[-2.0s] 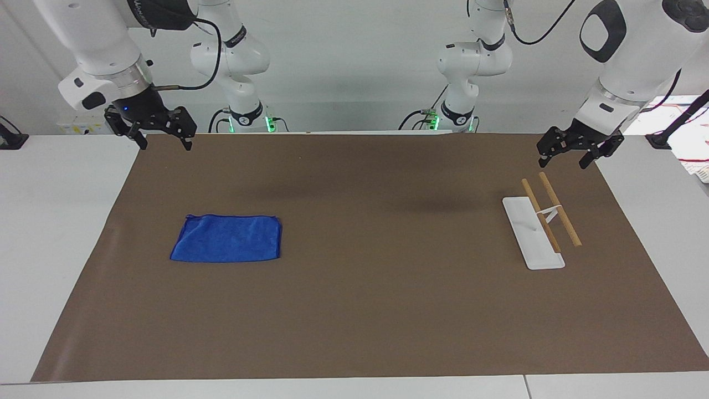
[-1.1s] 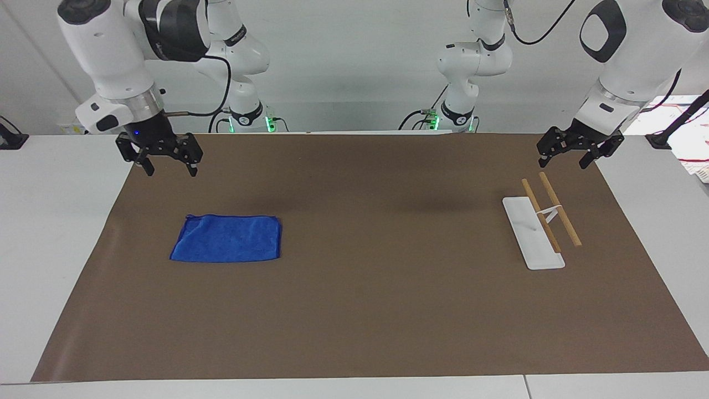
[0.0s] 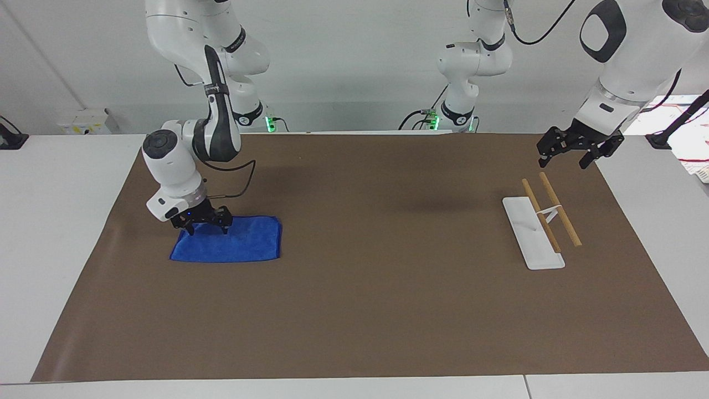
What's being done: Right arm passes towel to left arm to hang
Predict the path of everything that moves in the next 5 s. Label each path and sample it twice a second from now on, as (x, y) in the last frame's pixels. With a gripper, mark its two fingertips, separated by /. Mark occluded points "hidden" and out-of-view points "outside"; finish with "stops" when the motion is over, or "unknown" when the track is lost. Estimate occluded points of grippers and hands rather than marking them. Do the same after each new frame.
blue towel: (227, 238) (227, 239) (239, 240) (286, 233) (368, 223) (408, 214) (418, 211) (420, 211) stops
robot's left gripper: (544, 164)/(582, 165) (544, 164)/(582, 165) (544, 164)/(582, 165) (544, 164)/(582, 165) (544, 164)/(582, 165) (544, 164)/(582, 165) (542, 165)/(580, 166) (519, 176)/(548, 173) (486, 205)/(498, 190) (463, 218)/(462, 193) (455, 234)/(445, 209)
robot's right gripper: (194, 234)/(225, 232) (206, 239)/(220, 238) (218, 234)/(220, 234) (283, 215)/(285, 215) (364, 208)/(366, 208) (406, 199)/(407, 199) (413, 197)/(413, 197) (415, 196)/(415, 197) (415, 196)/(416, 197) stops

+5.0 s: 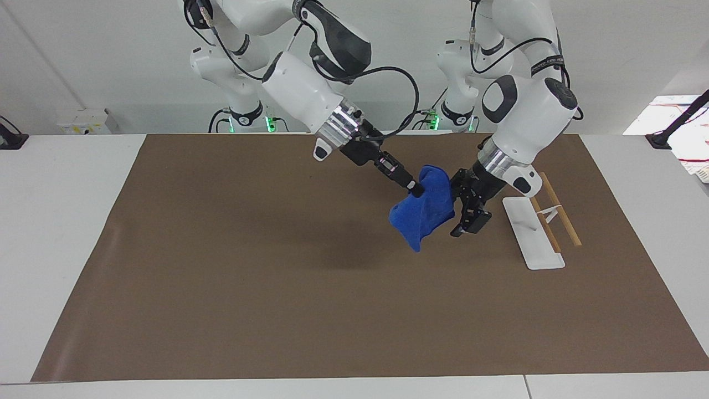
blue towel: (424, 207) (427, 208) (428, 210) (437, 214) (479, 241) (516, 237) (561, 235) (567, 228) (565, 228) (561, 230) (556, 236)
robot's left gripper: (455, 234)/(446, 209) (451, 228)/(450, 226) (454, 229)/(454, 228) (470, 232)/(469, 231) (498, 235)/(497, 234) (542, 224)/(542, 223) (605, 212)/(604, 211) (619, 199)/(619, 198) (603, 193)/(603, 193) (592, 195)/(591, 194) (608, 204)/(599, 186)
robot's right gripper: (419, 193)/(420, 193) (419, 193)/(420, 194) (419, 193)/(420, 194) (420, 195)/(421, 195) (360, 228)/(379, 230) (262, 244)/(294, 246) (228, 223)/(265, 226) (176, 178)/(216, 182) (128, 159)/(169, 164) (132, 157)/(173, 161) (139, 154)/(179, 156)

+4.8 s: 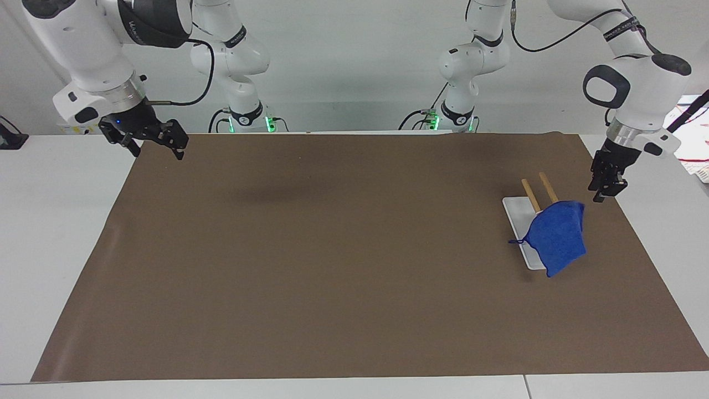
robot's left gripper: (599, 200)/(594, 191) (613, 209)/(604, 188) (580, 205)/(597, 189) (539, 196)/(569, 189) (541, 182)/(573, 176) (541, 173)/(574, 168) (554, 171)/(586, 166) stops

